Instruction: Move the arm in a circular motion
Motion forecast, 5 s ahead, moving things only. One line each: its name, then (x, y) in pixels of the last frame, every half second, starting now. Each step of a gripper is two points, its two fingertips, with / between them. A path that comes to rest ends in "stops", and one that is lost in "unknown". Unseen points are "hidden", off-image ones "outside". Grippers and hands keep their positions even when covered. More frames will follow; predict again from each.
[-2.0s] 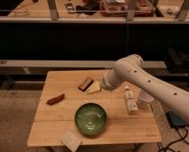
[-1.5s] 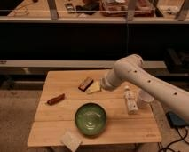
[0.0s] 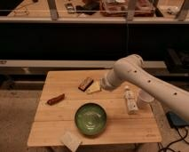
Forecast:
robot's right gripper: (108, 90)/(89, 92) (112, 88)/(92, 93) (102, 92)/(83, 101) (89, 85)/(72, 95) (93, 74)/(76, 82) (118, 70)/(100, 74) (132, 77)/(112, 79) (131, 100)/(109, 103) (102, 107)/(81, 117) (75, 89)/(59, 102) (79, 68)/(64, 79)

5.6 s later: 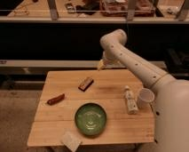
robot's right gripper: (117, 66)/(100, 70) (144, 85)/(122, 83) (129, 110)/(106, 110) (99, 116)/(77, 126) (72, 93)/(55, 106) (85, 65)/(69, 74) (119, 63)/(101, 66) (146, 86)/(125, 84) (135, 105)/(113, 108) (102, 111)/(82, 123) (77, 93)/(60, 106)

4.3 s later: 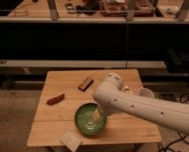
robot's right gripper: (118, 112)/(96, 120) (83, 105)/(64, 119) (80, 74)/(65, 86) (109, 63)/(91, 69) (140, 75)/(120, 74) (139, 99)/(117, 99) (120, 117)/(98, 123) (90, 106)/(72, 119) (77, 81)/(62, 93) (103, 65)/(86, 71) (137, 80)/(118, 78)

